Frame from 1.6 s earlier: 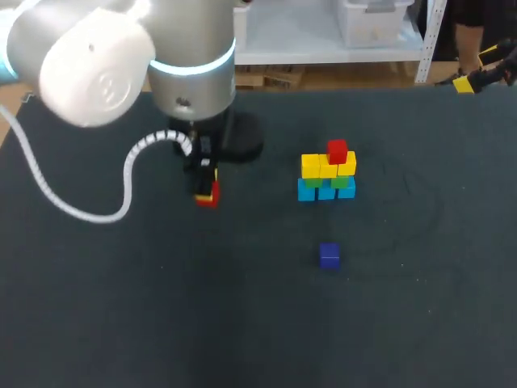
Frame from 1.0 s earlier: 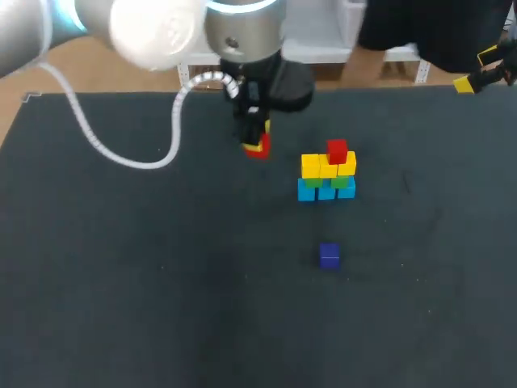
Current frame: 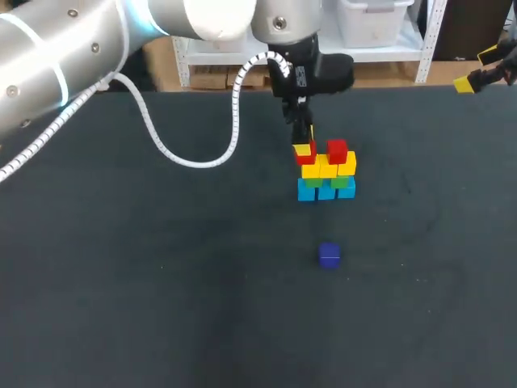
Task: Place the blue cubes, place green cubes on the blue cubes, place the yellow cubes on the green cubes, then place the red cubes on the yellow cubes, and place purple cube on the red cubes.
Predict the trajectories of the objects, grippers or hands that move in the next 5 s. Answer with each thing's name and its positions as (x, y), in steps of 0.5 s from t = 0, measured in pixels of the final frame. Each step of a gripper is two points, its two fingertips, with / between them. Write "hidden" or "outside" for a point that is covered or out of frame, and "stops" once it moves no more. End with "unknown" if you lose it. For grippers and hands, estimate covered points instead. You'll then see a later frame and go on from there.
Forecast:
red cube: (305, 152) (310, 152) (316, 153) (319, 155) (319, 156) (319, 156) (320, 156) (321, 155) (321, 155) (321, 154) (320, 182)
robot's left gripper: (307, 141)/(305, 151) (312, 140)/(311, 150) (318, 142)/(317, 152) (320, 144)/(319, 154) (320, 137)/(316, 166) (316, 140)/(313, 163) (316, 149)/(315, 161) (318, 150)/(317, 160) (317, 147)/(317, 157) (317, 149)/(317, 159) (316, 140)/(317, 167)

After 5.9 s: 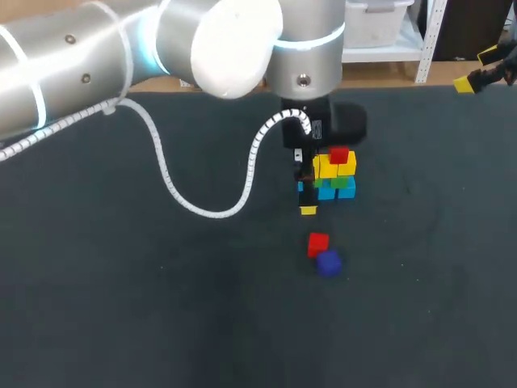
red cube: (318, 246) (318, 246) (318, 246) (319, 246) (320, 247) (320, 247) (320, 247) (319, 247) (314, 237) (297, 203) (297, 167)
robot's left gripper: (308, 174)/(308, 210) (319, 210)/(314, 246) (324, 222)/(321, 260) (310, 234)/(308, 270) (308, 237)/(305, 267) (310, 234)/(308, 259) (311, 235)/(309, 254) (310, 238)/(309, 252) (304, 234)/(303, 248) (284, 190)/(284, 206) (284, 152)/(283, 169)

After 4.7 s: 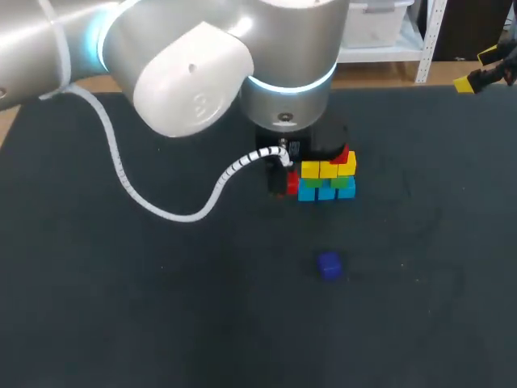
red cube: (288, 183) (302, 155) (311, 145) (316, 148) (314, 147) (315, 148) (317, 150) (319, 153) (320, 154) stops
robot's left gripper: (276, 172)/(276, 189) (291, 145)/(290, 161) (304, 134)/(302, 149) (306, 139)/(305, 153) (304, 140)/(303, 153) (307, 139)/(306, 151) (308, 143)/(307, 154) (310, 146)/(309, 158) (311, 146)/(310, 158) (311, 144)/(309, 162) (313, 132)/(309, 167)

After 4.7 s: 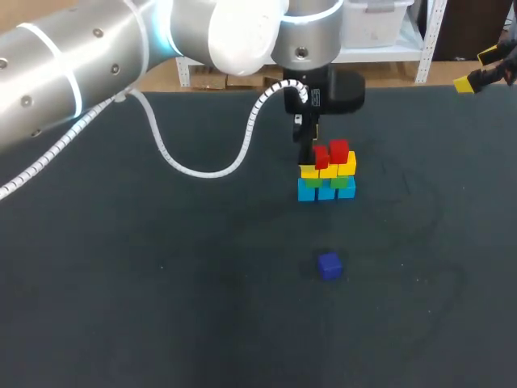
robot's left gripper: (312, 138)/(309, 167) (314, 135)/(311, 164) (314, 139)/(312, 160) (315, 138)/(313, 159) (315, 136)/(313, 158) (314, 129)/(312, 163) (303, 134)/(303, 175) (314, 184)/(311, 227) (314, 220)/(314, 259) (330, 233)/(334, 272) (328, 242)/(339, 282)

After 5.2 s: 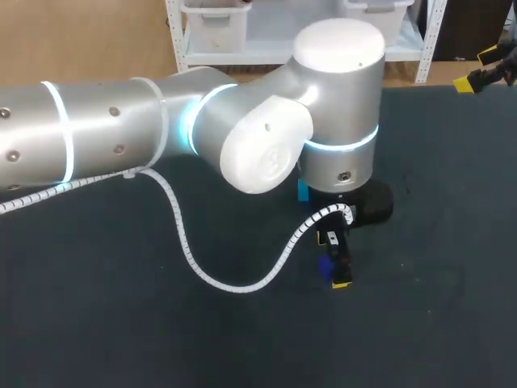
purple cube: (330, 267) (332, 252) (334, 236) (334, 214) (330, 181) (327, 149) (326, 131) (330, 136) (334, 141) stops
robot's left gripper: (325, 243)/(338, 283) (323, 255)/(328, 274) (339, 246)/(339, 261) (318, 187)/(316, 204) (313, 146)/(311, 162) (325, 119)/(325, 133) (320, 121)/(321, 133) (329, 128)/(329, 139) (332, 132)/(332, 144) stops

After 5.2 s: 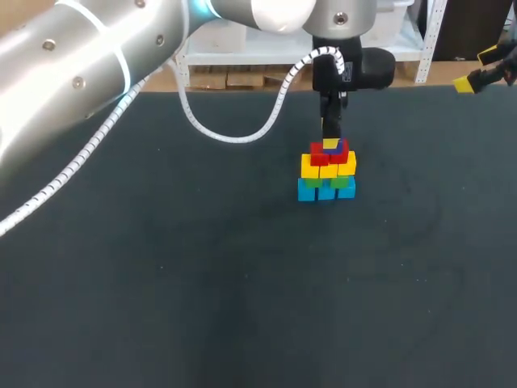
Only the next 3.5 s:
purple cube: (333, 141) (316, 171) (292, 216) (288, 230) stops
robot's left gripper: (330, 133)/(330, 144) (329, 123)/(331, 154) (330, 119)/(333, 152) (326, 131)/(329, 169) (292, 190)/(290, 230) (275, 213)/(274, 258) (273, 208)/(270, 251) (284, 206)/(280, 245)

